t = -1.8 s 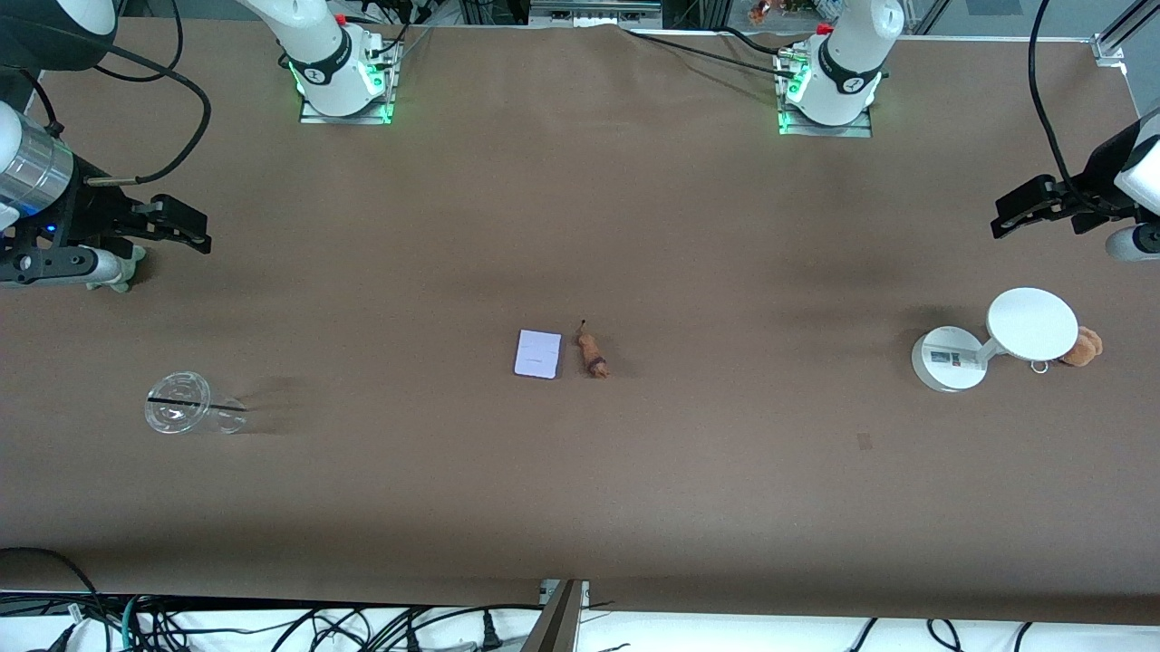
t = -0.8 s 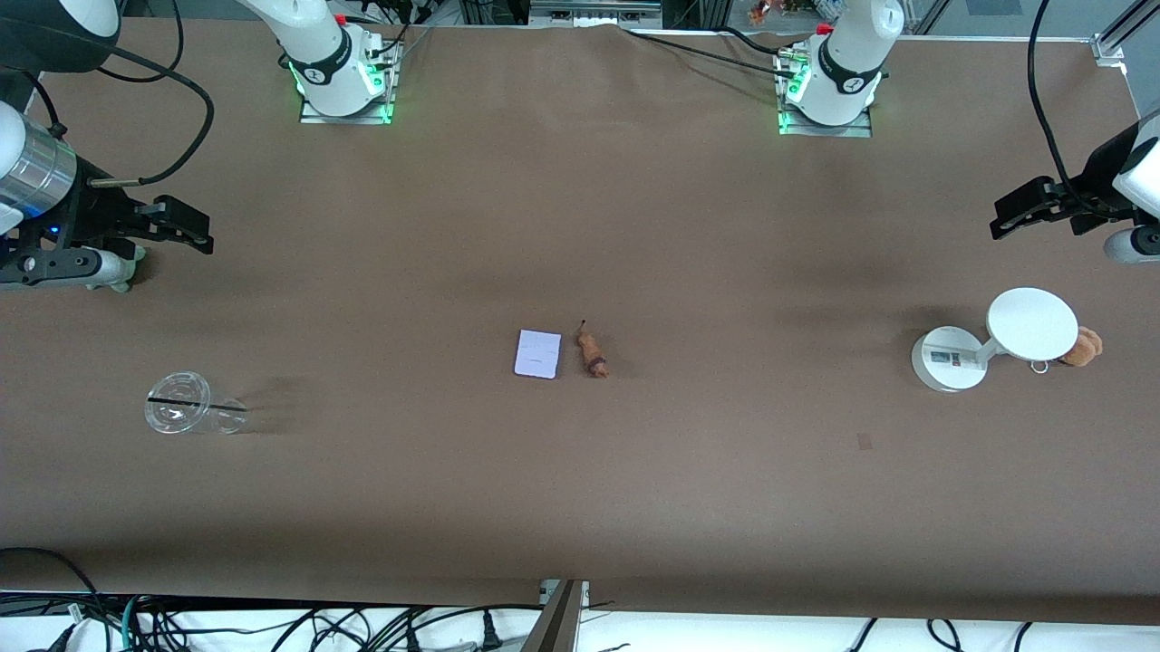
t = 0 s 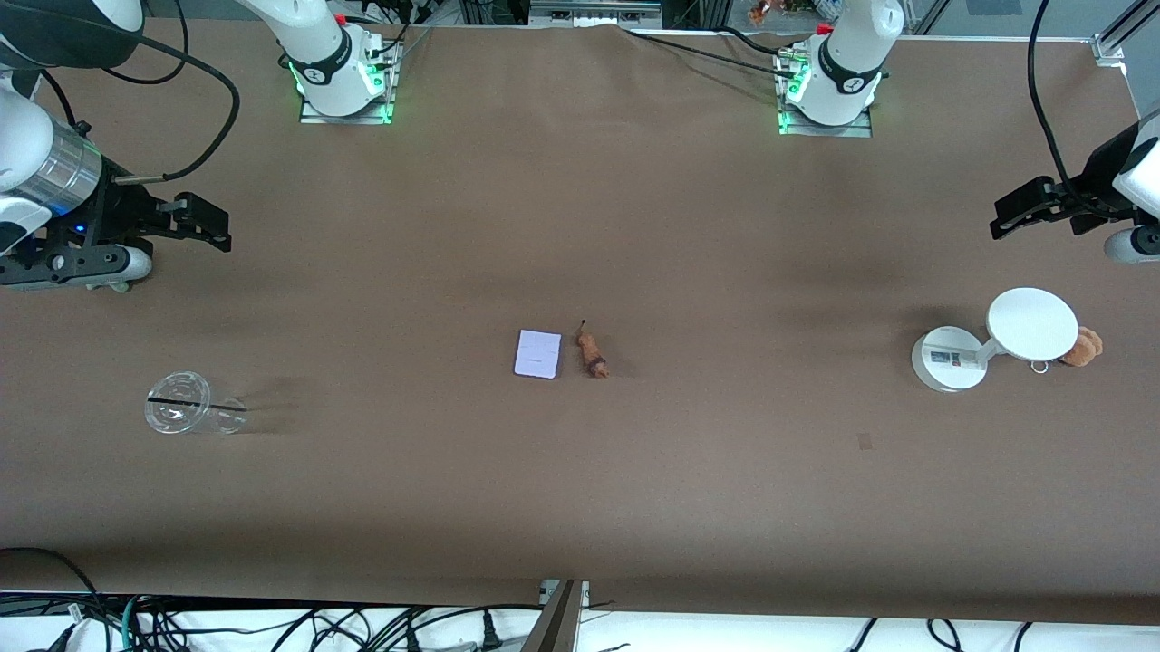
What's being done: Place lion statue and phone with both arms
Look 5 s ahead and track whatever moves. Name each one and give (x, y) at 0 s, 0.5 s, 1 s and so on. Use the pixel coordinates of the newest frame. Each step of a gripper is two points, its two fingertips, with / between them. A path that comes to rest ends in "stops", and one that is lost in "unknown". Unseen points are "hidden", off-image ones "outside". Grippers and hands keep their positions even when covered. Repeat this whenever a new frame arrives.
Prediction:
robot's left gripper: (995, 232)/(1069, 227) (994, 232)/(1069, 227) (991, 234)/(1066, 229) (993, 237)/(1066, 233) (949, 280)/(1013, 277) (832, 307)/(891, 296) (675, 338)/(726, 317) (590, 369)/(632, 342) (575, 364)/(613, 337) (585, 358)/(603, 346) (618, 383)/(634, 373)
robot's right gripper: (154, 253)/(225, 246) (156, 253)/(227, 245) (157, 254)/(228, 247) (173, 269)/(242, 261) (202, 299)/(267, 293) (259, 325)/(321, 319) (276, 348)/(337, 346) (332, 372)/(388, 373) (371, 372)/(424, 375) (411, 367)/(463, 371) (439, 364)/(490, 370)

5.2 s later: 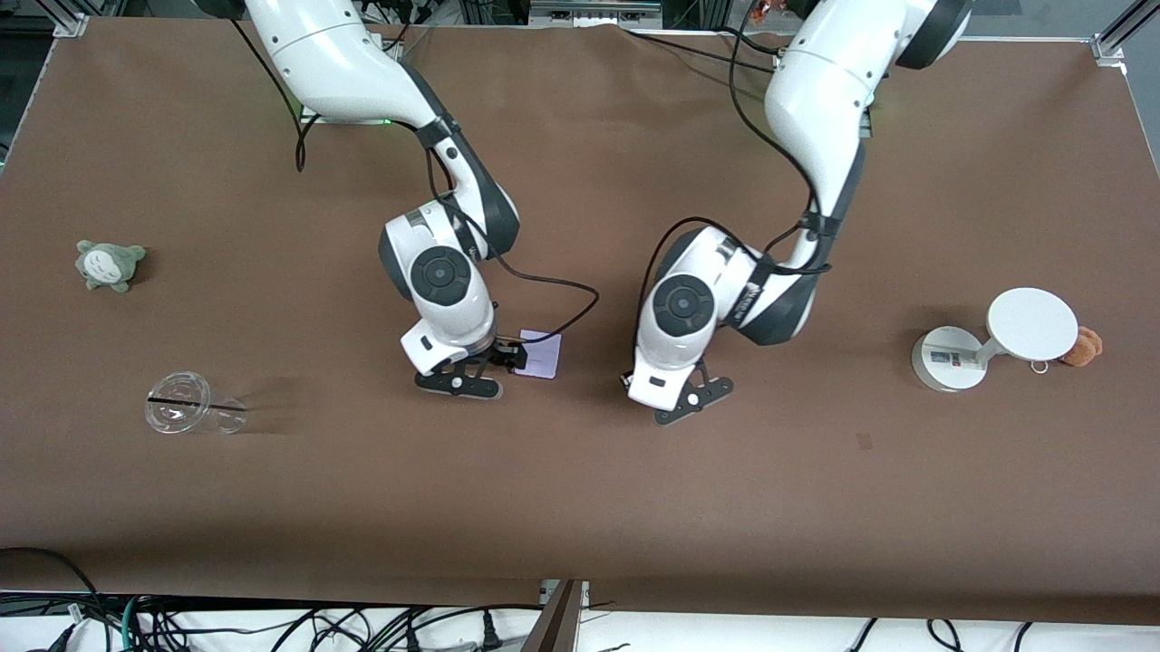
lavender folded phone: (538, 353) (538, 353) (538, 353) (534, 356) (478, 372) (356, 400) (320, 408) (308, 412) (295, 417) stops
robot's left gripper: (645, 384)/(663, 375) (757, 372)/(779, 368) (850, 364)/(870, 364) (841, 354)/(861, 356) (855, 359)/(875, 359) (846, 363)/(883, 362) (855, 364)/(907, 363) (865, 375)/(919, 374) (861, 375)/(918, 375) (972, 289)/(1042, 282) (1060, 158)/(1146, 149)
robot's right gripper: (458, 361)/(508, 368) (504, 352)/(550, 360) (516, 351)/(561, 359) (518, 352)/(558, 359) (461, 379)/(503, 381) (319, 402)/(364, 401) (296, 406)/(340, 405) (283, 411)/(325, 412) (272, 416)/(315, 417) (271, 418)/(313, 418) (249, 419)/(302, 418)

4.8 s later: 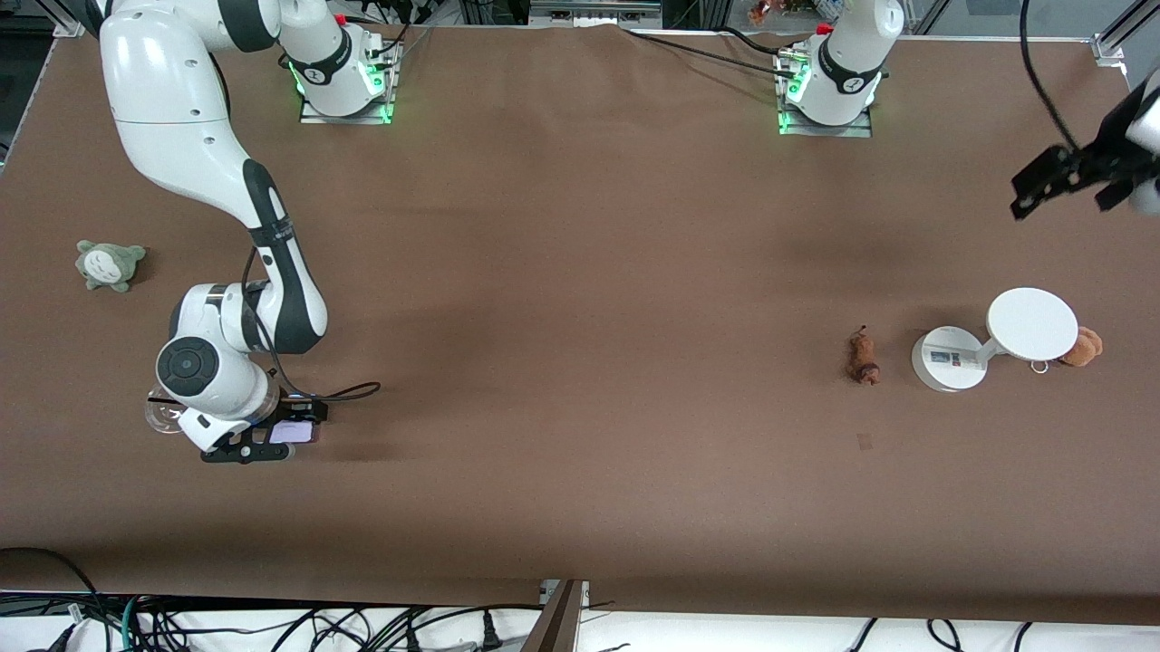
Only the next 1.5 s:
robot's left gripper: (1017, 211)/(1095, 203) (1091, 149)/outside (1084, 183)/outside (1057, 215)/(1132, 215)
robot's right gripper: (264, 420)/(314, 419) (198, 369)/(260, 368) (164, 257)/(233, 254) (134, 219)/(208, 214)

